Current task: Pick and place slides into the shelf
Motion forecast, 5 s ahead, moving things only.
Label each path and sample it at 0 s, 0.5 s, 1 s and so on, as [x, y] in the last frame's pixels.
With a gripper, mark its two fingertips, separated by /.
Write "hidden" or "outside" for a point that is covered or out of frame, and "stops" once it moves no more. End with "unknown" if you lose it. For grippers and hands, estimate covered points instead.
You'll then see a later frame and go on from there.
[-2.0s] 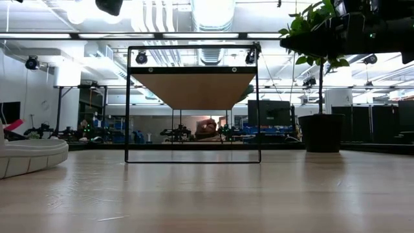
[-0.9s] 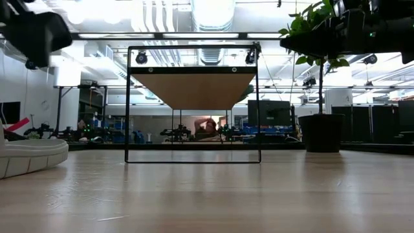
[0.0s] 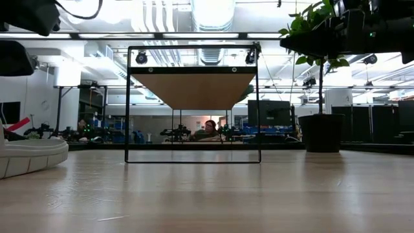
white slide sandal: [18, 154] [18, 154] [18, 154] [16, 145] [16, 89] [68, 20] [127, 2] [131, 1] [112, 1] [122, 3] [127, 4]
robot's right gripper: [279, 43]/[279, 43] [279, 43]/[279, 43] [279, 45]/[279, 46] [279, 46]/[279, 46] [279, 45]/[279, 46] outside outside outside outside outside outside

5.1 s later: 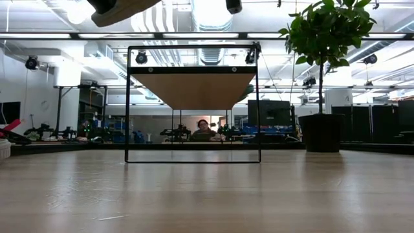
white slide sandal: [128, 4] [129, 2] [129, 1] [176, 1] [196, 5] [210, 8] [207, 10] [204, 10] [202, 11] [200, 11] [198, 9]

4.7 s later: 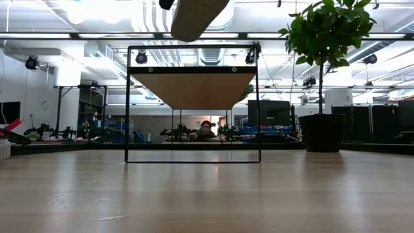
white slide sandal: [199, 11] [198, 8] [196, 4] [194, 1] [204, 1] [206, 1] [207, 1] [207, 3] [217, 3] [214, 4] [211, 6]
robot's right gripper: outside outside outside outside outside outside outside outside outside [236, 7]/[237, 5] [238, 13]/[239, 11]

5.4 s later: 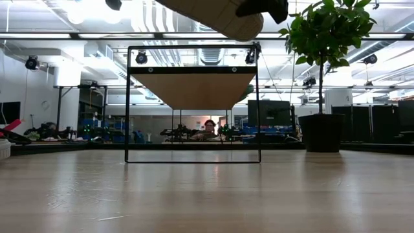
white slide sandal: [208, 6] [197, 5] [197, 1] [197, 1] hidden hidden [201, 0] [195, 13] [202, 50] [201, 54] [204, 56]
robot's right gripper: [238, 13]/[238, 11] [239, 6]/outside outside outside outside outside outside [247, 6]/[246, 4] [252, 43]/[251, 41] [255, 56]/[254, 54] [259, 64]/[258, 62]

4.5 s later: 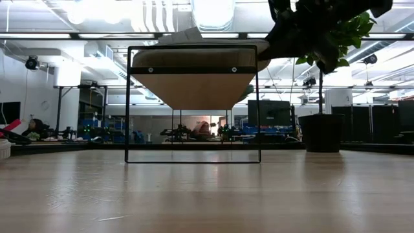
robot's right gripper: [255, 56]/[254, 54] [259, 64]/[258, 62] [264, 67]/[257, 60] [279, 56]/[266, 54] outside [217, 19]/[213, 13] [205, 35]/[199, 32] [203, 43]/[197, 39] [199, 39]/[194, 35] [199, 47]/[193, 42] [192, 51]/[189, 48]

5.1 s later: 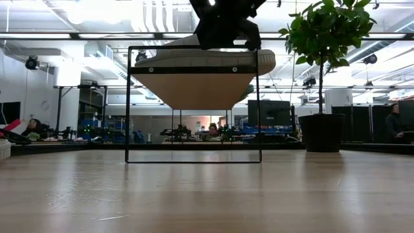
white slide sandal: [204, 58] [199, 51] [191, 47] [183, 42] [178, 48] [174, 54] [171, 57] stops
robot's right gripper: [192, 51]/[189, 48] [181, 38]/[181, 38] [173, 27]/[173, 27] [171, 26]/[171, 26] [170, 33]/[170, 33] [160, 49]/[160, 48] [161, 47]/[161, 45] [164, 47]/[161, 42] [164, 40]/[161, 36] [163, 39]/[163, 39] [162, 35]/[162, 35]

